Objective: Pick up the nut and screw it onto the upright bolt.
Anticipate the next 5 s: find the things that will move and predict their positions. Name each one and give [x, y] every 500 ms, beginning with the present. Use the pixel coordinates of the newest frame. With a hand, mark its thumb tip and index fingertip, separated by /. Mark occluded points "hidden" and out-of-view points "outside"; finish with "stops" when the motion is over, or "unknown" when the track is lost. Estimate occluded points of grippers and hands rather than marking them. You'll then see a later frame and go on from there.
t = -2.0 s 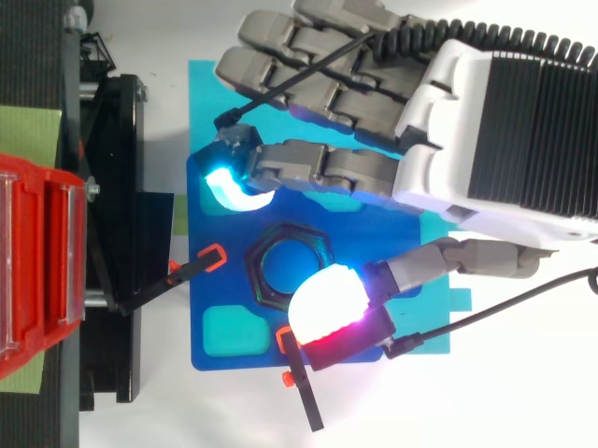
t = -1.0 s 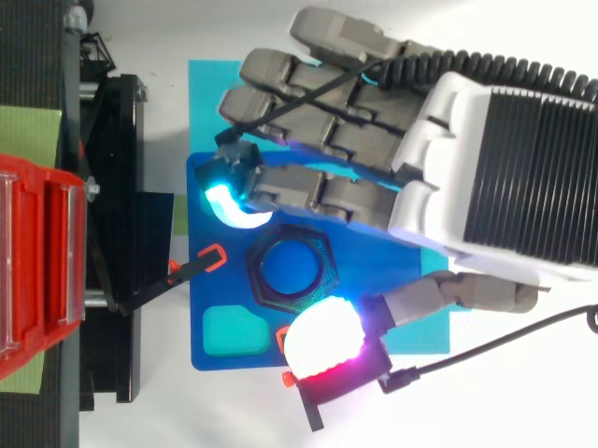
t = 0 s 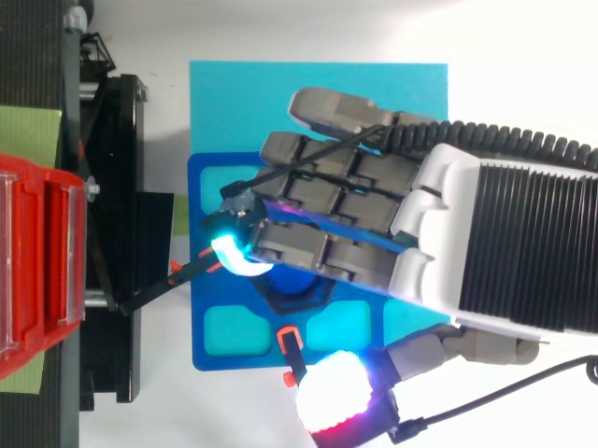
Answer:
five-fingered robot hand: [315, 394]/[242, 260] [327, 329]/[305, 208] [321, 320]/[283, 185] [308, 323]/[256, 176] [276, 372]/[216, 225] [285, 394]/[226, 253] [292, 387]/[231, 247] [300, 364]/[244, 231] [306, 335]/[257, 208] [304, 324]/[261, 194] [303, 314]/[265, 180]

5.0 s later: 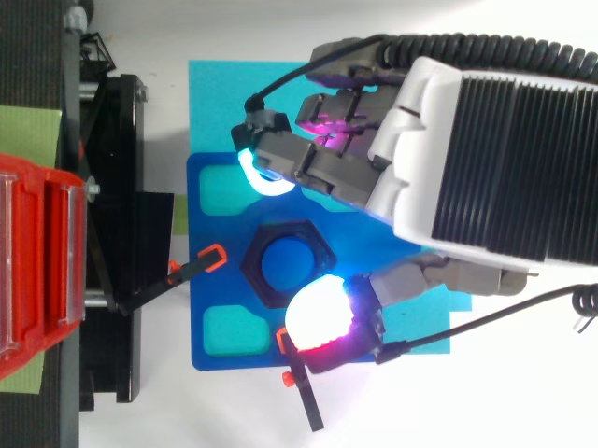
five-fingered robot hand: [303, 314]/[265, 180] [283, 372]/[229, 234] [278, 421]/[196, 289] [288, 397]/[216, 270] [304, 356]/[240, 240] [313, 302]/[292, 203] [298, 301]/[246, 181] [273, 344]/[205, 213] [257, 394]/[195, 270] [272, 380]/[211, 265] [287, 343]/[236, 237]

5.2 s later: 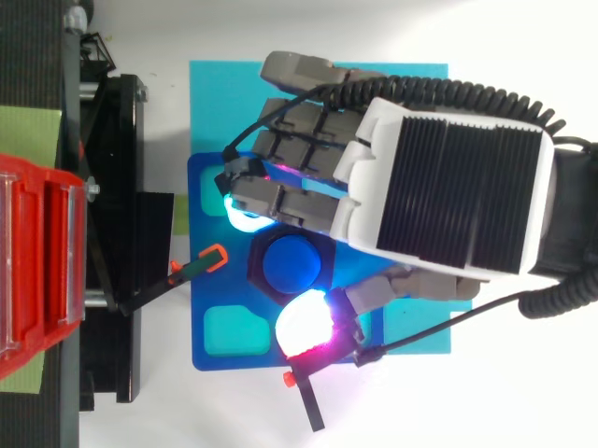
five-fingered robot hand: [292, 323]/[248, 219] [288, 316]/[247, 192] [281, 318]/[238, 175] [273, 359]/[223, 210] [275, 407]/[223, 260] [285, 374]/[257, 241] [296, 342]/[291, 223] [286, 336]/[250, 193] [268, 348]/[194, 190] [265, 364]/[177, 222] [301, 379]/[216, 247]

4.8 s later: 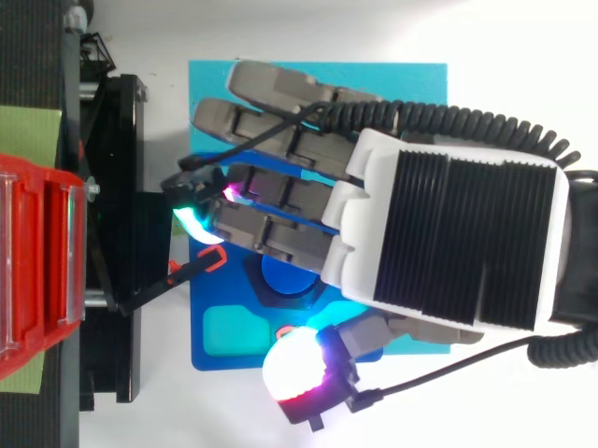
five-fingered robot hand: [279, 365]/[197, 231] [314, 382]/[230, 250] [317, 363]/[248, 233] [311, 351]/[259, 222] [295, 373]/[237, 236] [279, 395]/[216, 249] [273, 402]/[211, 254] [281, 386]/[232, 247] [290, 369]/[252, 239] [298, 347]/[273, 229] [301, 321]/[283, 206]

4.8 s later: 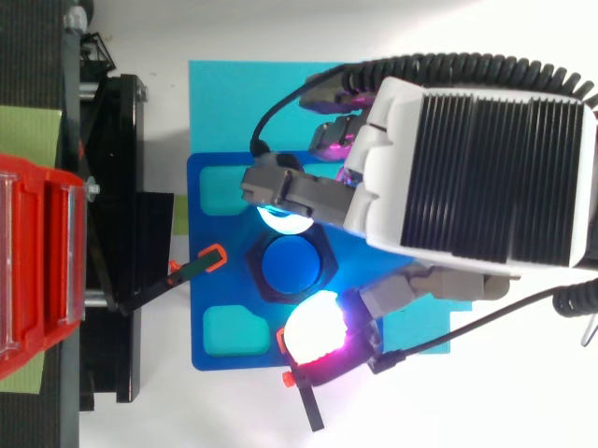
five-fingered robot hand: [301, 328]/[285, 221] [300, 310]/[279, 182] [278, 334]/[216, 183] [270, 380]/[203, 236] [275, 385]/[213, 247] [283, 363]/[238, 235] [290, 340]/[262, 221] [298, 305]/[291, 206] [287, 303]/[266, 198] [264, 328]/[202, 196] [255, 355]/[183, 223]

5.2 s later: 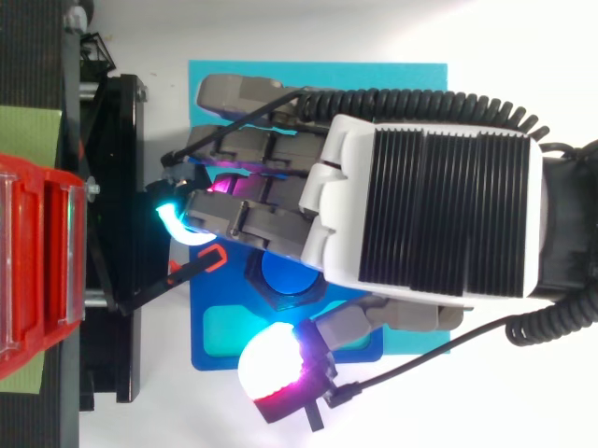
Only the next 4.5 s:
five-fingered robot hand: [257, 361]/[185, 231] [266, 357]/[201, 232] [278, 356]/[219, 238] [288, 351]/[235, 240] [293, 319]/[259, 217] [310, 273]/[298, 184] [298, 269]/[276, 159] [278, 315]/[234, 192] [272, 361]/[217, 239] [275, 368]/[219, 247]

